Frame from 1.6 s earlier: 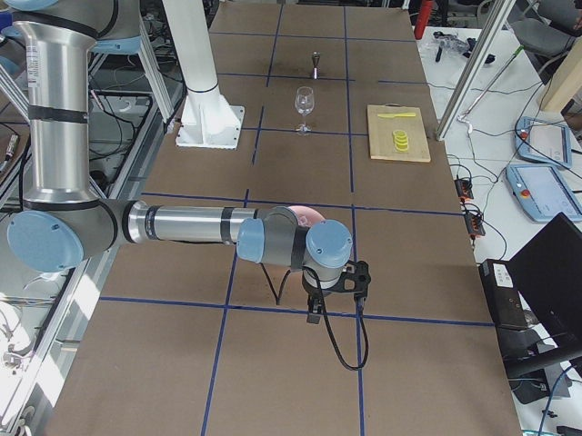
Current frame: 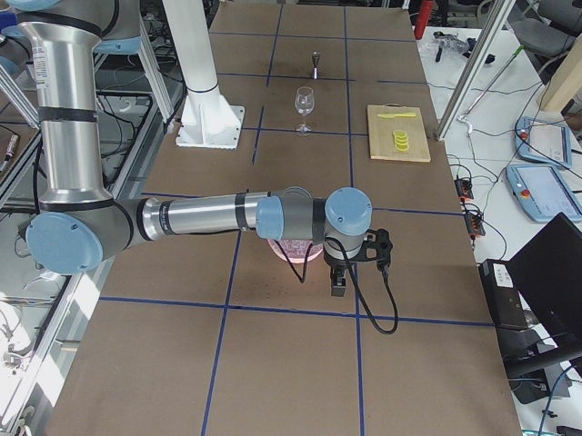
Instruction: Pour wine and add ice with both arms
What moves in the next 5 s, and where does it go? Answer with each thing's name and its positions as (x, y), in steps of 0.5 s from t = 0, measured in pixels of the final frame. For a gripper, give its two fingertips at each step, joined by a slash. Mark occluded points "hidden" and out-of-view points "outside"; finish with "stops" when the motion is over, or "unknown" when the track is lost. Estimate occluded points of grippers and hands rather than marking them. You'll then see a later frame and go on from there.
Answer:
steel jigger: (316, 64) (316, 64) (316, 64) (316, 64) (316, 64) (316, 64) (316, 64) (316, 64) (317, 63) (319, 59) (322, 54)
robot's left gripper: outside (312, 19)/(311, 24) (298, 37)/(299, 43) (291, 46)/(292, 54) (295, 53)/(296, 62) (301, 56)/(303, 65) (306, 61)/(308, 69) (313, 59)/(315, 67) (315, 63)/(317, 70) (317, 66)/(318, 68) (322, 56)/(323, 59)
robot's right gripper: (336, 254)/(336, 287) (344, 244)/(343, 276) (348, 224)/(346, 255) (346, 205)/(344, 234) (335, 197)/(334, 223) (323, 199)/(320, 223) (319, 201)/(315, 226) stops

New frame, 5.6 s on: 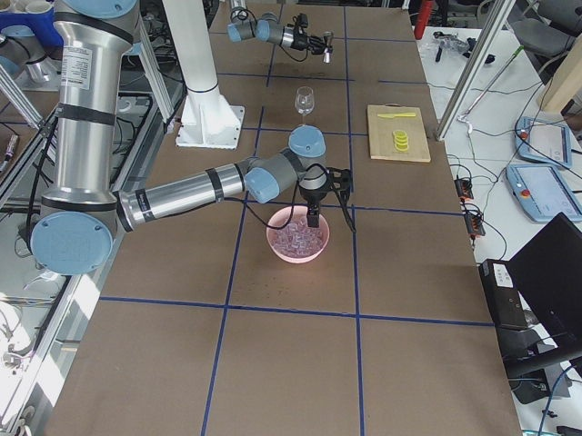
steel jigger: (327, 47) (323, 55) (318, 63) (314, 68) (310, 70) stops
robot's left gripper: (330, 48)/(330, 51) (334, 51)/(334, 54) (329, 61)/(328, 64) (315, 74)/(314, 78) (313, 76)/(312, 80) (315, 72)/(313, 77) (315, 71)/(313, 76) (315, 70)/(314, 75) (316, 68)/(314, 73) stops

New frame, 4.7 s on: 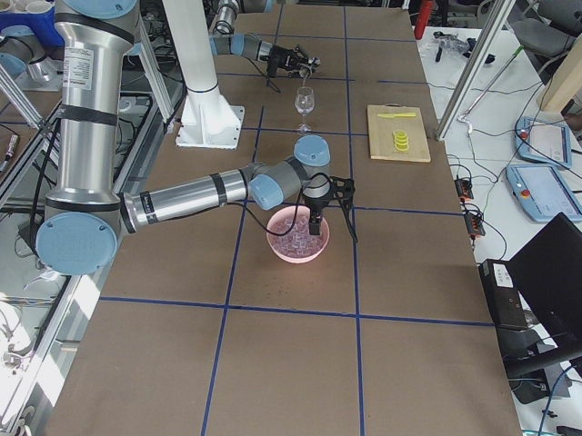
steel jigger: (309, 66) (309, 66) (309, 66) (311, 59) (313, 50) (315, 43) (317, 36) (317, 33) stops
robot's left gripper: (316, 67)/(314, 71) (316, 65)/(315, 69) (316, 64)/(315, 69) (316, 61)/(315, 66) (319, 52)/(317, 57) (323, 39)/(322, 44) (324, 35)/(323, 40) (324, 32)/(323, 37) (324, 29)/(323, 34) stops
robot's right gripper: (320, 209)/(316, 233) (320, 208)/(317, 233) (320, 209)/(317, 233) (320, 210)/(317, 234) (318, 212)/(316, 236) (312, 217)/(311, 241) (307, 219)/(307, 241) (305, 223)/(305, 243) (303, 227)/(303, 243) (301, 230)/(301, 240) (300, 232)/(301, 240)

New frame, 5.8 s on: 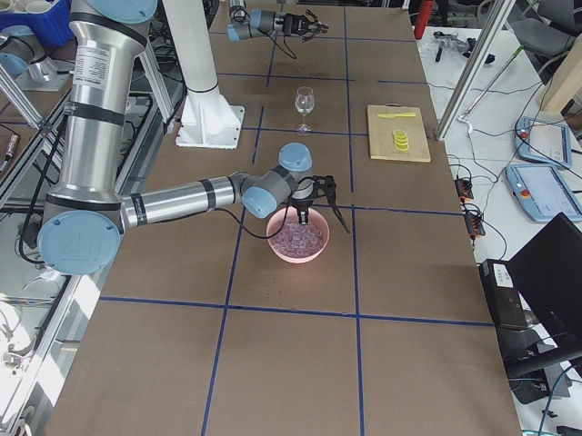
steel jigger: (317, 28) (316, 36) (316, 42) (315, 47) (315, 54) (315, 55) (315, 57) (315, 59) stops
clear ice cube: (304, 223) (304, 219) (305, 214) (304, 204) (304, 197) (305, 191) (307, 185) (308, 179) (311, 170) (313, 163) (313, 160)
robot's left gripper: (324, 27)/(323, 32) (321, 35)/(320, 39) (319, 44)/(318, 47) (318, 47)/(317, 50) (317, 56)/(317, 58) (317, 58)/(317, 60) (317, 59)/(317, 61) (317, 60)/(316, 62) (316, 61)/(316, 64) (315, 62)/(314, 67) (312, 63)/(309, 73)
robot's right gripper: (304, 215)/(304, 221) (305, 210)/(306, 216) (306, 207)/(306, 214) (306, 196)/(306, 203) (305, 188)/(306, 194) (306, 182)/(306, 189) (306, 178)/(307, 186) (310, 170)/(310, 177) (315, 155)/(316, 162) (315, 152)/(316, 159) (315, 149)/(316, 156)

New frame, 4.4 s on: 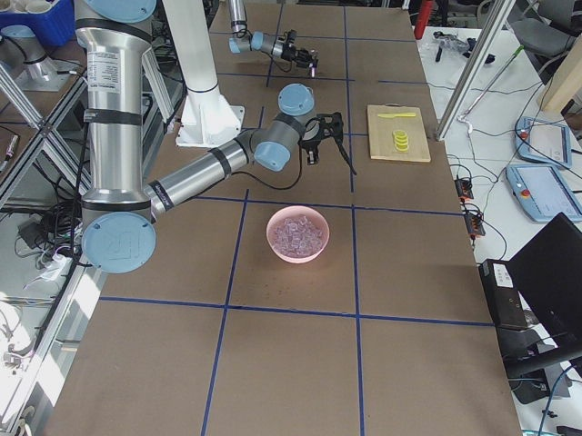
clear ice cube: (313, 163) (313, 161) (313, 155) (314, 146) (315, 129) (316, 113) (312, 101) (308, 95) stops
robot's left gripper: (316, 62)/(315, 66) (313, 62)/(310, 72) (310, 64)/(306, 73) (305, 58)/(299, 67) (297, 55)/(291, 62) (289, 53)/(284, 59) (289, 49)/(285, 56) (294, 41)/(291, 50) (301, 34)/(298, 43) (306, 27)/(302, 37) (312, 20)/(308, 31)
robot's right gripper: (315, 152)/(316, 159) (315, 150)/(316, 157) (316, 143)/(317, 150) (316, 134)/(316, 141) (316, 120)/(317, 127) (317, 102)/(318, 109) (313, 90)/(313, 97) (308, 87)/(309, 93) (305, 84)/(305, 90) (304, 80)/(305, 86) (305, 72)/(307, 90)

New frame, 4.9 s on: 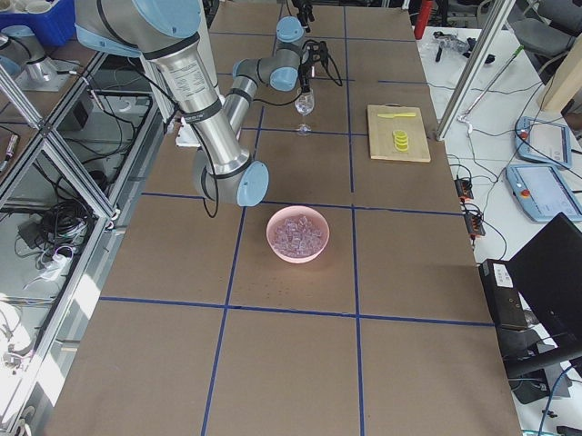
clear ice cube: (305, 94) (305, 99) (305, 104) stops
robot's left gripper: (311, 21)/(307, 32) (324, 12)/(320, 23) outside/(339, 9) outside outside outside outside outside outside stops
robot's right gripper: (305, 73)/(307, 90) (307, 73)/(309, 93) (322, 88)/(323, 107) (337, 126)/(343, 143) (350, 161)/(358, 182) (350, 199)/(358, 223) (337, 225)/(342, 252) (333, 236)/(335, 266) (325, 265)/(326, 298) (323, 277)/(323, 310) (325, 276)/(325, 310)

